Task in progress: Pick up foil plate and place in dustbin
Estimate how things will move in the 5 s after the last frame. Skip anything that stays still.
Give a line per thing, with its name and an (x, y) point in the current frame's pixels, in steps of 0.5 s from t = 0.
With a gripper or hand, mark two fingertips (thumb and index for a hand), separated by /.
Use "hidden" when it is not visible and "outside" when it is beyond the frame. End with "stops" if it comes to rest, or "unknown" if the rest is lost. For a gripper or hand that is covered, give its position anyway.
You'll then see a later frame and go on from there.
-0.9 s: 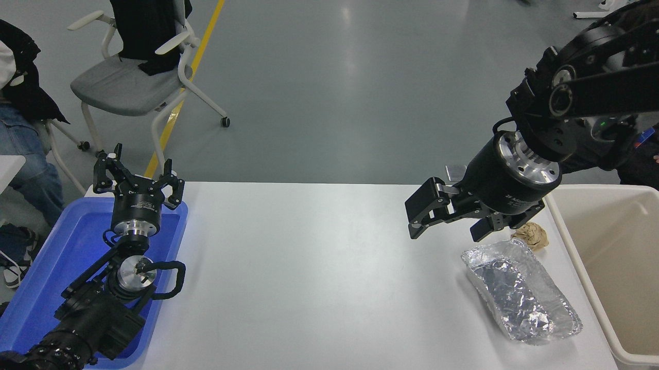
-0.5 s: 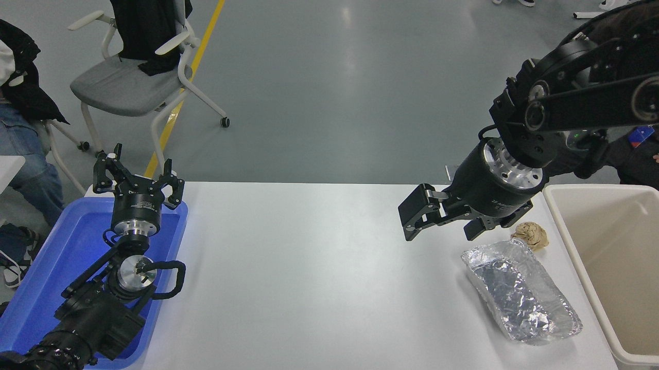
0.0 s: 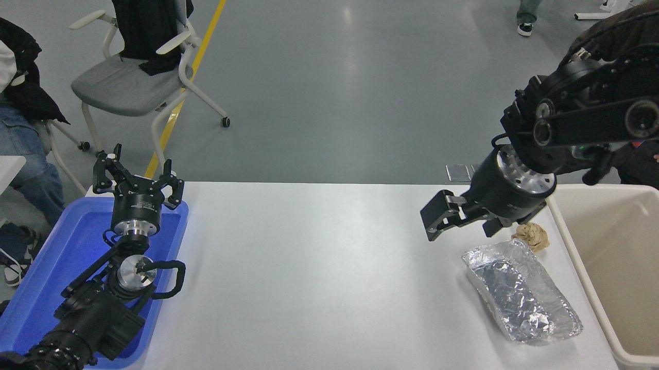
crinkled foil plate: (520, 292) (520, 292) (520, 292) (520, 291) (519, 286) (519, 290) (527, 281) (546, 224) (573, 193) (654, 191) (658, 236)
left hand: outside (606, 108)/(606, 127) (608, 108)/(608, 128) (609, 109)/(608, 128) (609, 109)/(608, 128) (609, 109)/(609, 128) (609, 108)/(611, 128) (609, 109)/(610, 130) (622, 113)/(626, 134) outside (658, 148)/(657, 168)
robot's right gripper: (441, 233)/(494, 230) (535, 240)/(584, 234) (551, 266)/(598, 266) (542, 279)/(586, 283) (541, 286)/(557, 288) (543, 288)/(543, 288) (555, 274)/(555, 274) (569, 209)/(569, 209) (604, 173)/(604, 173) outside outside

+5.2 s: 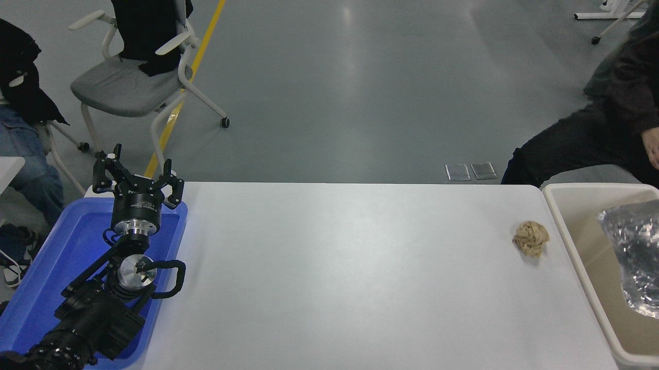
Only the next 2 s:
crinkled foil plate: (658, 258) (625, 268) hidden hidden hidden
left hand: (658, 148)/(657, 168) (635, 137)/(633, 155) (635, 150)/(626, 165) (633, 151)/(621, 164) (636, 143)/(629, 158)
robot's right gripper: outside (644, 250)/outside (630, 228)/outside (570, 214)/(618, 219) (488, 207)/(535, 217)

